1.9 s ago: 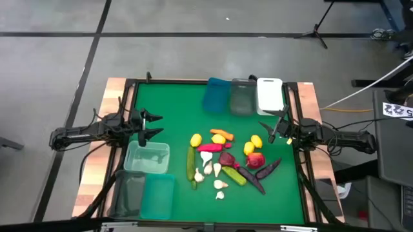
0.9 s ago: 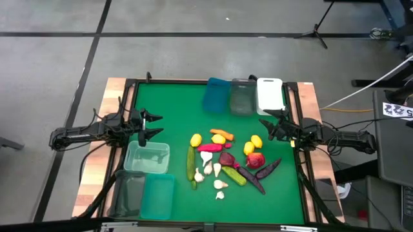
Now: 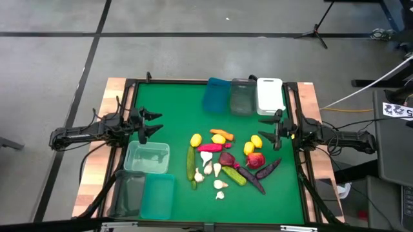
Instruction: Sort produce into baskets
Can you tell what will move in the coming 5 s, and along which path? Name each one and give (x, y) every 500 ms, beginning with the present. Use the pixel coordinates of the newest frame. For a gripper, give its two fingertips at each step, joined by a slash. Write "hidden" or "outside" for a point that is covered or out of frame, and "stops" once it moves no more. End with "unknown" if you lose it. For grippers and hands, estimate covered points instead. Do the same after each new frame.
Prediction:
robot's left gripper: (161, 115)/(162, 126) (161, 114)/(162, 122) (158, 110)/(155, 118) (158, 106)/(154, 115) (181, 113)/(182, 124) (181, 116)/(182, 127) stops
robot's right gripper: (257, 132)/(258, 122) (258, 132)/(258, 123) (264, 128)/(263, 118) (277, 123)/(276, 112) (256, 131)/(257, 121) (261, 156)/(258, 146) (261, 164)/(257, 152) (259, 170)/(255, 154) (254, 171)/(251, 156) (256, 170)/(253, 156) (256, 168)/(254, 154)

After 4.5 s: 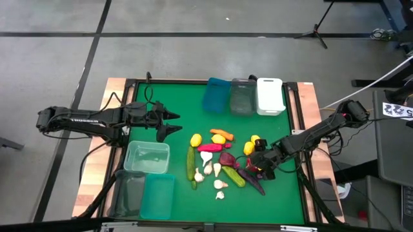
red pomegranate: (255, 163) (255, 159) (258, 123) (265, 97) (270, 87) (267, 90) (266, 90) (266, 90) hidden (266, 90) (266, 90)
robot's right gripper: (256, 170)/(253, 156) (256, 168)/(254, 154) (256, 129)/(260, 114) (264, 97)/(274, 87) (265, 92)/(277, 85) (263, 93)/(274, 84) (267, 93)/(277, 83) (257, 91)/(264, 81) (243, 128)/(240, 113) (234, 144)/(233, 127) (228, 156)/(226, 140)

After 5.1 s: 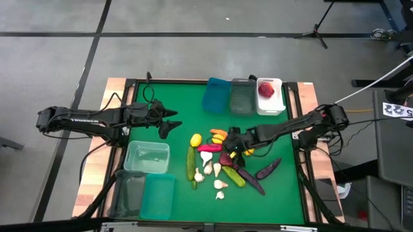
dark red round fruit: (226, 159) (226, 159) (229, 158) (230, 150) (237, 127) (254, 101) (263, 93) (265, 93) (267, 101) stops
robot's left gripper: (177, 113)/(181, 123) (177, 114)/(181, 122) (177, 114)/(181, 122) (177, 114)/(181, 122) (176, 113)/(181, 121) (176, 111)/(181, 120) (175, 110)/(181, 119) (175, 110)/(181, 119) (175, 110)/(181, 119) (175, 110)/(181, 119) (177, 101)/(181, 111)
robot's right gripper: (227, 160)/(226, 144) (224, 166)/(223, 150) (227, 167)/(227, 153) (227, 158)/(226, 147) (234, 128)/(235, 117) (249, 105)/(253, 96) (263, 94)/(271, 87) (264, 99)/(271, 92) (263, 99)/(272, 90) (254, 94)/(261, 85) (246, 99)/(242, 89)

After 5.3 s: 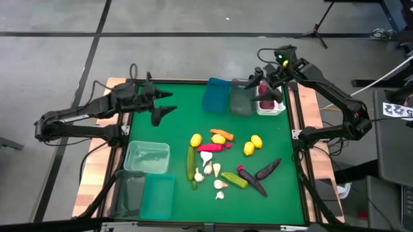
robot's left gripper: (171, 95)/(174, 108) (156, 100)/(157, 112) (166, 111)/(166, 122) (160, 108)/(159, 120) (151, 108)/(149, 119) (159, 111)/(158, 122) stops
robot's right gripper: (254, 100)/(246, 89) (285, 114)/(280, 96) (288, 132)/(282, 115) (282, 122)/(278, 105) (287, 125)/(286, 107) (283, 125)/(282, 109) (281, 125)/(278, 111) (277, 124)/(273, 111) (277, 124)/(271, 113) (268, 135)/(262, 122) (256, 140)/(253, 126)

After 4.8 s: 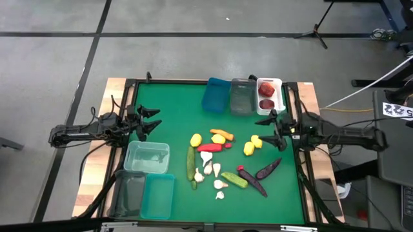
robot's right gripper: (257, 138)/(254, 124) (256, 144)/(252, 129) (254, 143)/(251, 129) (254, 140)/(252, 126) (254, 140)/(252, 126) (252, 135)/(252, 122) (248, 131)/(254, 120) (259, 138)/(269, 130) (253, 140)/(263, 133) (252, 144)/(261, 136) (252, 140)/(256, 136)

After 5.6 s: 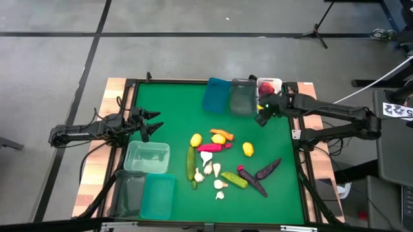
robot's right gripper: (259, 110)/(264, 105) (244, 101)/(248, 96) (242, 103)/(247, 97) (239, 100)/(246, 90) (246, 144)/(247, 132) (247, 145)/(256, 135) (245, 145)/(253, 136) (243, 150)/(252, 142) (243, 152)/(251, 144) (243, 150)/(248, 145) (237, 121)/(241, 114)

